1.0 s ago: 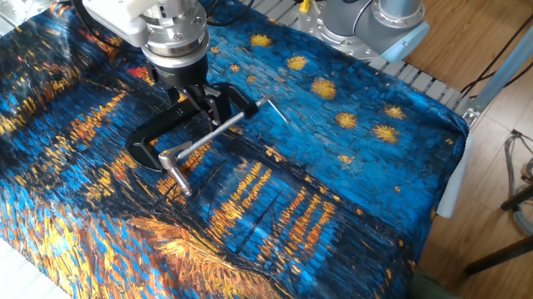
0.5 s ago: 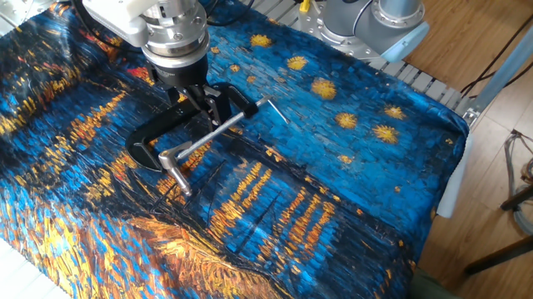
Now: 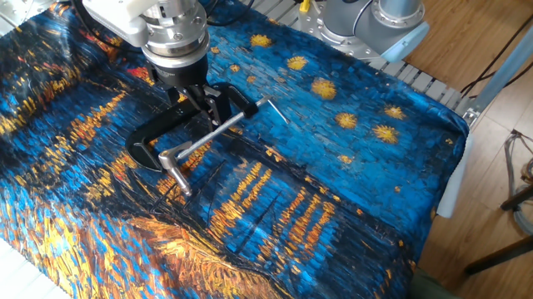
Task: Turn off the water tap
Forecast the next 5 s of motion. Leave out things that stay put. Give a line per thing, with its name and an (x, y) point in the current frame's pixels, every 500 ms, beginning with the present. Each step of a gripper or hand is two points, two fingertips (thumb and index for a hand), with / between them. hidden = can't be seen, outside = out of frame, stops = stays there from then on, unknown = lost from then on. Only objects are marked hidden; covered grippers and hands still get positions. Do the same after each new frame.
human hand on the right: outside outside outside outside outside outside outside outside (365, 267)/(368, 248) (277, 121)/(271, 101) (256, 116)/(255, 101)
gripper: (214, 123)/(178, 99) (214, 123)/(178, 99) (202, 111)/(202, 110) (208, 104)/(208, 104) (208, 103)/(208, 102) (207, 107)/(206, 106) (212, 116)/(212, 116) (209, 110)/(208, 110) (202, 102)/(202, 102) (187, 119)/(187, 119) (183, 135)/(183, 135)

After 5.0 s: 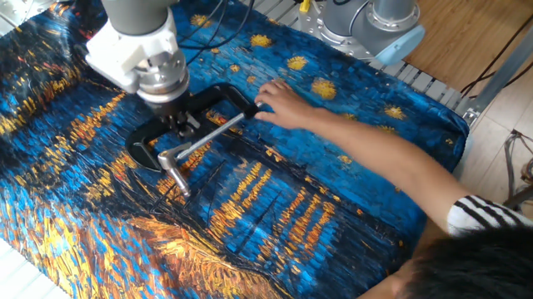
silver water tap with lever: (174, 168) (172, 169) (171, 171) (169, 173) (167, 175) (164, 177) (161, 177) stops
human hand on the right: (256, 116)/(255, 101) (256, 117)/(256, 104) (258, 121)/(258, 108) (260, 125)/(260, 111) (261, 127)/(261, 115) (261, 125)/(261, 116) (261, 126)/(262, 118) (261, 126)/(262, 119) (261, 126)/(262, 119) (255, 128)/(257, 118) (202, 184)/(205, 154)
gripper: (183, 136)/(182, 136) (183, 146)/(183, 146) (184, 152)/(183, 152) (188, 151)/(187, 150) (185, 158)/(184, 158) (175, 169)/(174, 169) (169, 170)/(168, 170) (174, 168)/(173, 168) (185, 142)/(185, 141) (185, 113)/(184, 113) (185, 104)/(184, 103)

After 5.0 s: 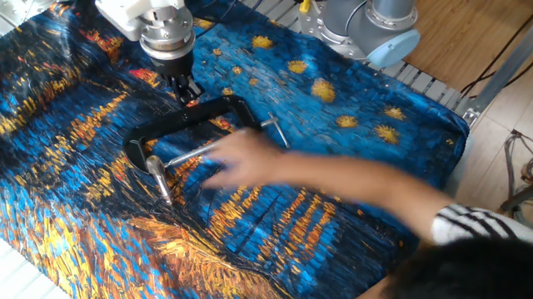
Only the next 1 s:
human hand on the right: (202, 184)/(205, 154) (167, 168)/(157, 158) (228, 146)/(221, 135)

